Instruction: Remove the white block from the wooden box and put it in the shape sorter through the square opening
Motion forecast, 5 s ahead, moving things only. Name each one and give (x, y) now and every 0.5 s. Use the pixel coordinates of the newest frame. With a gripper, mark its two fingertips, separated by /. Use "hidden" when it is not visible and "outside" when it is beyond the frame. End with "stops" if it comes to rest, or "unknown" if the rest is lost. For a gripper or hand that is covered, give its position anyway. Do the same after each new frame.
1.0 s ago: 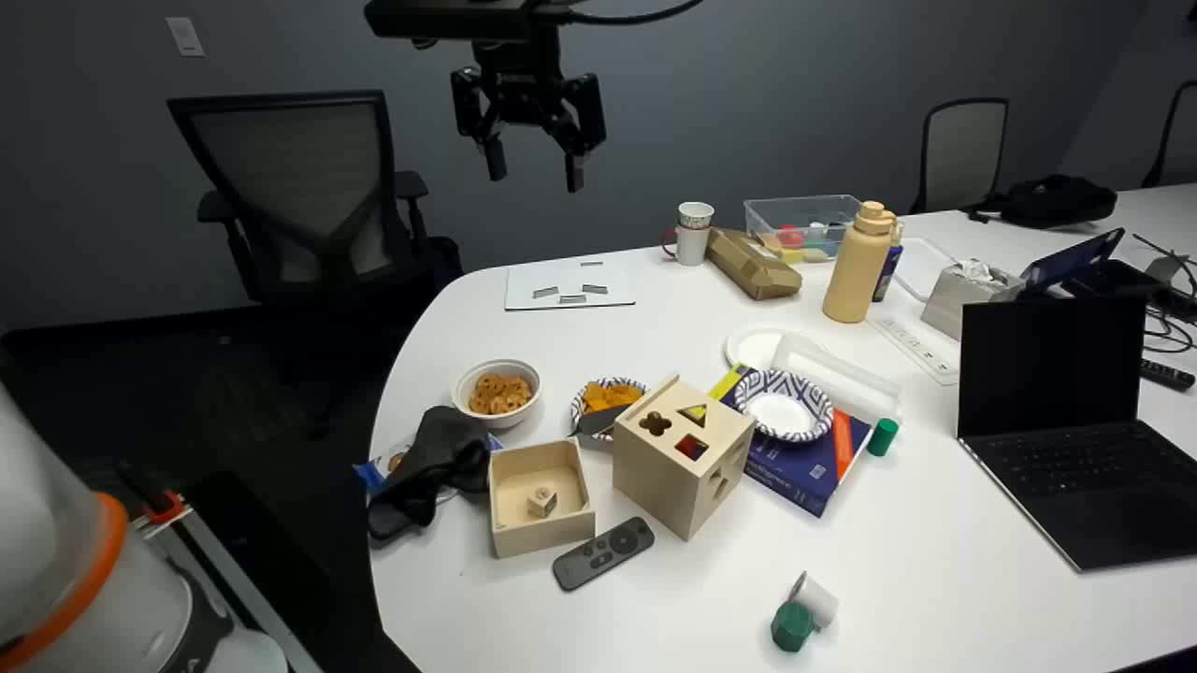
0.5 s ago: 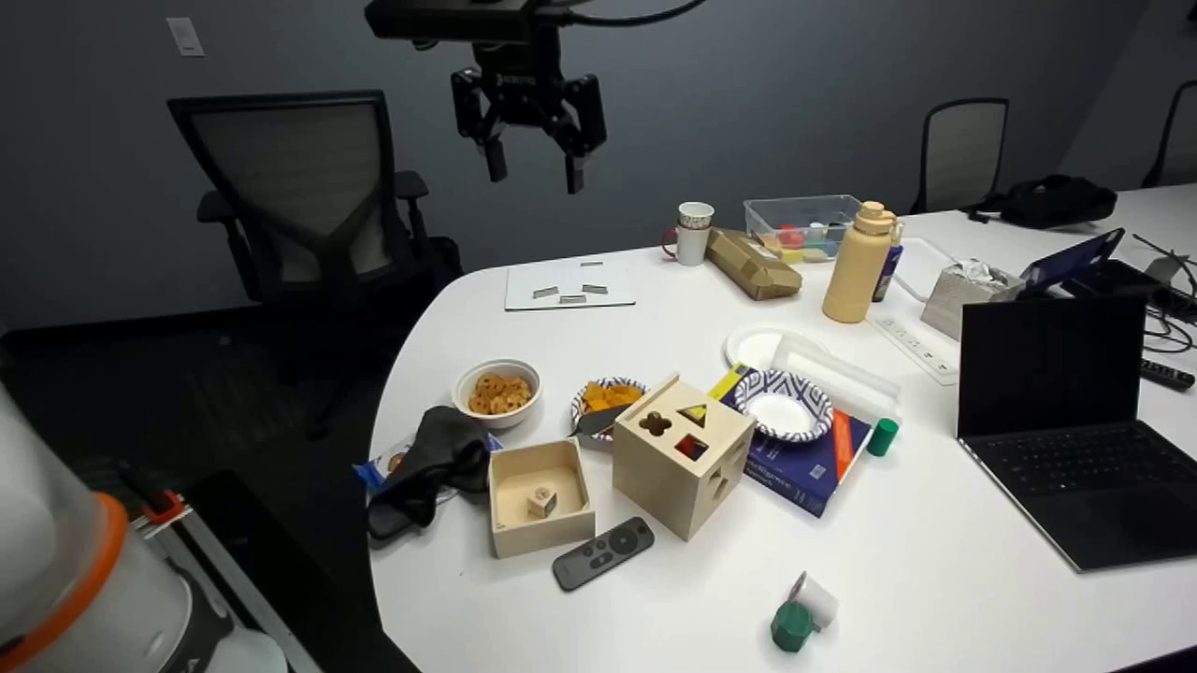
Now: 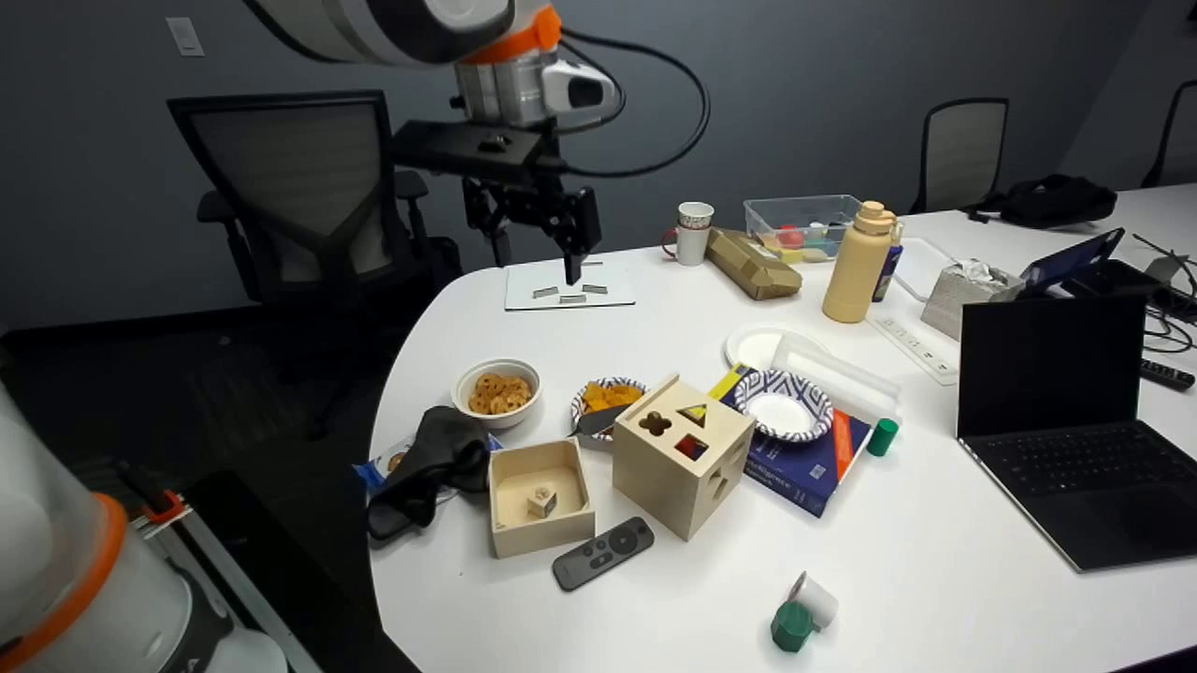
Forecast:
small whitish wooden block: (542, 501) (542, 501) (542, 501) (542, 501) (542, 501) (542, 501) (542, 501) (541, 501) (538, 500) (535, 496) (536, 452)
gripper: (573, 282)/(509, 267) (565, 380)/(508, 358) (564, 441)/(513, 413) (545, 478)/(498, 446) (551, 505)/(507, 469) (560, 511)/(516, 474) (562, 511)/(521, 474) (565, 513)/(524, 479) (553, 510)/(530, 491) (548, 500)/(533, 488) (543, 459)/(526, 447)

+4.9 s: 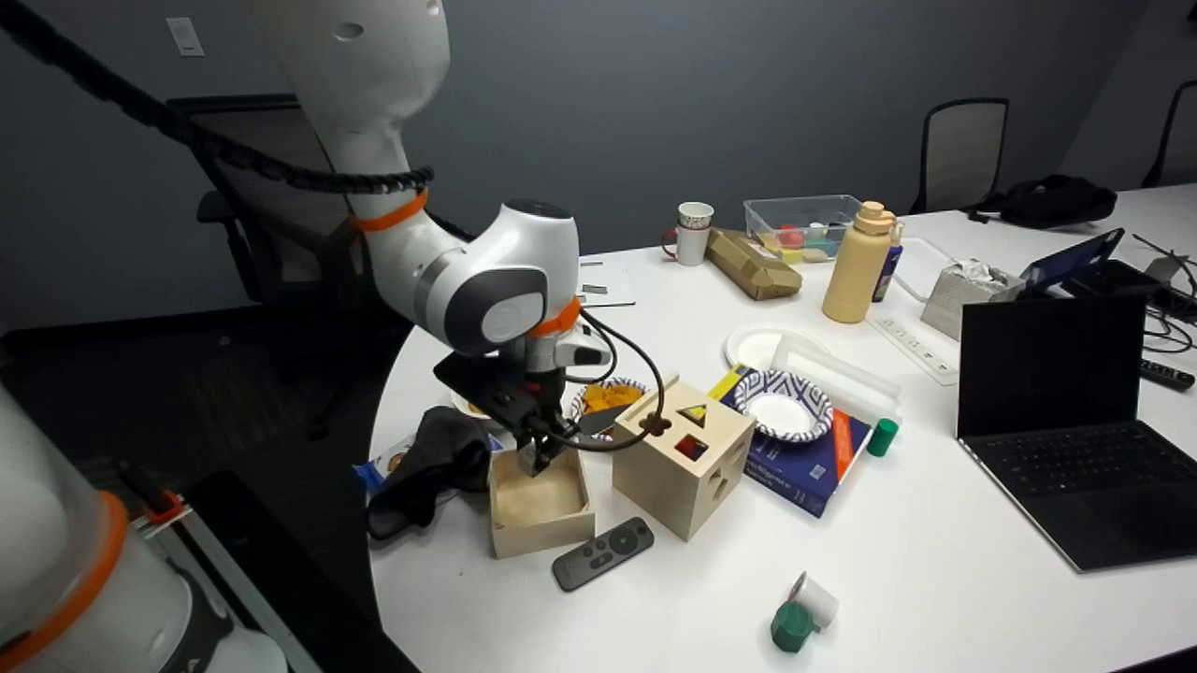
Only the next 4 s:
small whitish wooden block: (529, 458) (578, 416) (632, 424) (667, 430) (684, 433) (688, 436) (690, 441) (681, 439) hidden
gripper: (541, 466)/(525, 455) (590, 424)/(571, 414) (645, 432)/(625, 422) (683, 436)/(663, 426) (699, 440)/(679, 430) (703, 443)/(683, 432) (706, 449)/(686, 437) (695, 446)/(676, 435) (702, 451)/(664, 427)

